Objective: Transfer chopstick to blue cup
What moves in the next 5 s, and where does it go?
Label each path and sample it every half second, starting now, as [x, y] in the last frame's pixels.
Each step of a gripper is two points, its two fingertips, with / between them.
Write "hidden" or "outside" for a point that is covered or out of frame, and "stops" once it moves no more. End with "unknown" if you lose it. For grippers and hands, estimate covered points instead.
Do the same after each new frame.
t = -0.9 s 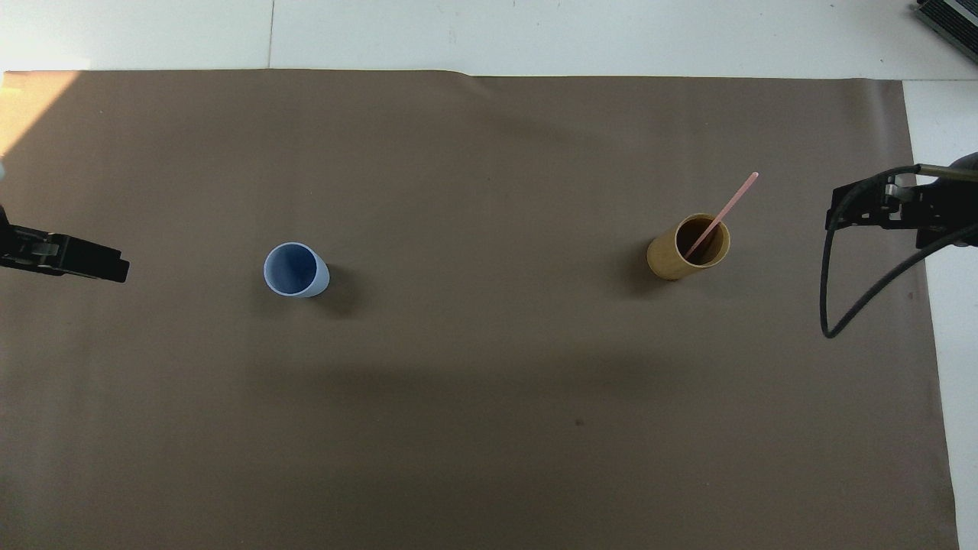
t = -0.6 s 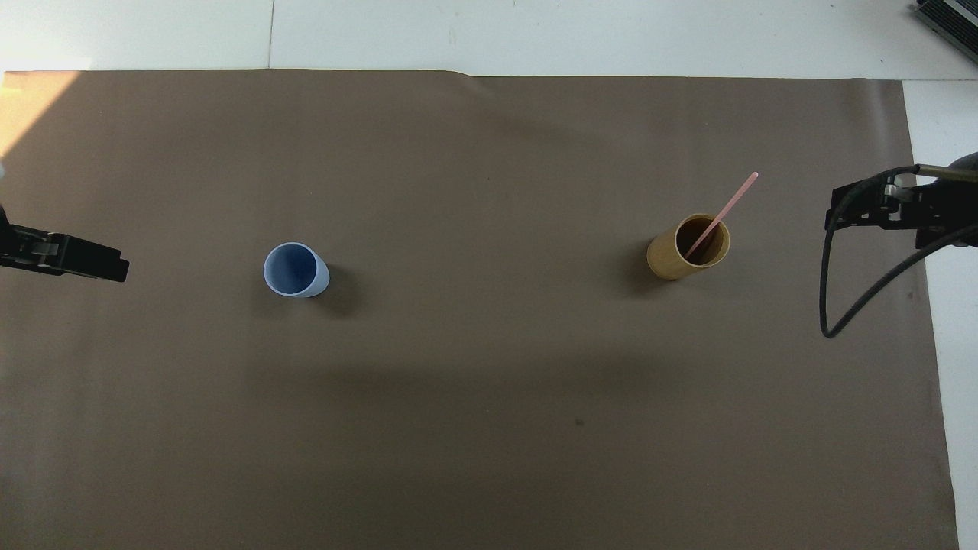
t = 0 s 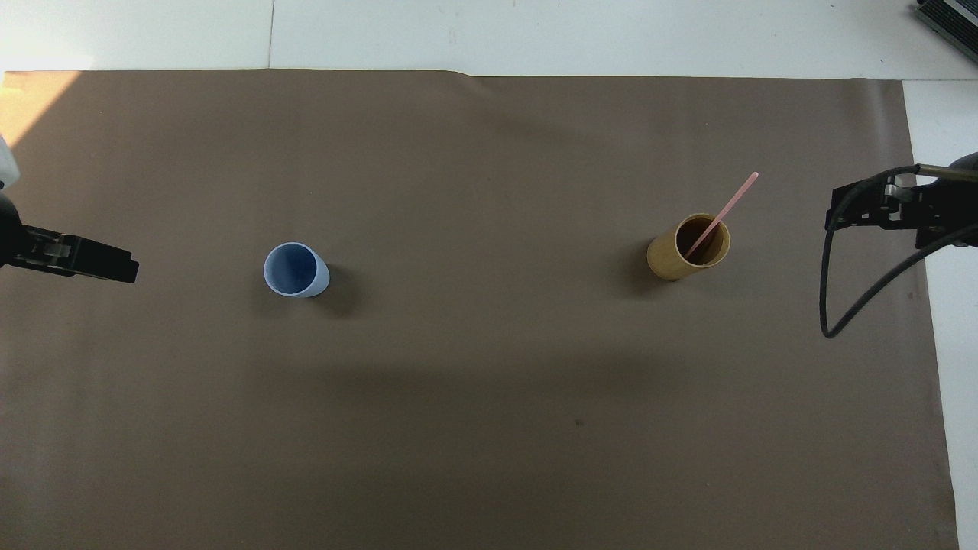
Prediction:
blue cup: [296, 270] [296, 270] [296, 270] [296, 270] [296, 270] [296, 270] [299, 265] [337, 256] [412, 269] [466, 281] [465, 281]
robot's left gripper: [125, 269]/[41, 257] [126, 262]/[41, 249] [127, 261]/[42, 248] [140, 251]/[58, 240] [251, 238]/[187, 247] [288, 262]/[232, 272] [276, 265]/[263, 268] [291, 255]/[289, 256] [431, 288]/[429, 289] [440, 282]/[438, 282] [442, 280]/[437, 281]
robot's right gripper: [918, 237]/[833, 220] [918, 237]/[833, 220] [918, 237]/[833, 220] [918, 237]/[833, 220] [918, 237]/[833, 220] [948, 228]/[863, 210] [896, 192]/[819, 180] [841, 188]/[775, 173] [800, 193]/[746, 174] [769, 181]/[737, 170] [748, 177]/[741, 174]

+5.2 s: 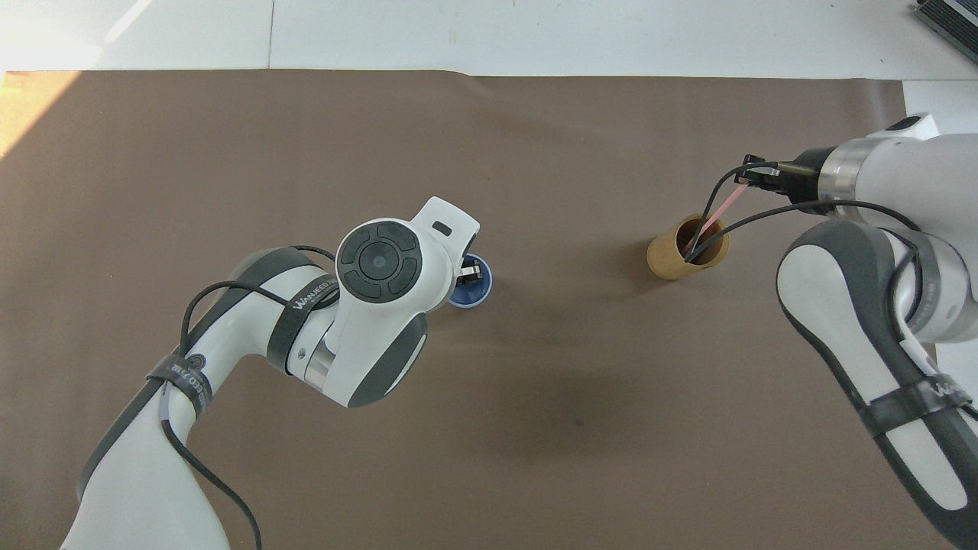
pink chopstick: [712, 220] [720, 196] [734, 173] [646, 190] [553, 234] hidden hidden [467, 254] [459, 254] stops
robot's left gripper: [449, 278]/[428, 283] [432, 247]/[371, 258] [281, 247]/[208, 238] [175, 258]/[97, 241] [129, 263]/[42, 243] [90, 273]/outside [77, 270]/outside stops
robot's right gripper: [744, 176]/[739, 174] [758, 149]/[752, 147] [824, 114]/[817, 113] [686, 124]/[678, 125] [526, 188]/[519, 191] [471, 205]/[464, 208] [465, 227]/[457, 230] [478, 223]/[443, 231] [554, 211]/[484, 212] [752, 230]/[679, 207] [914, 256]/[830, 234]

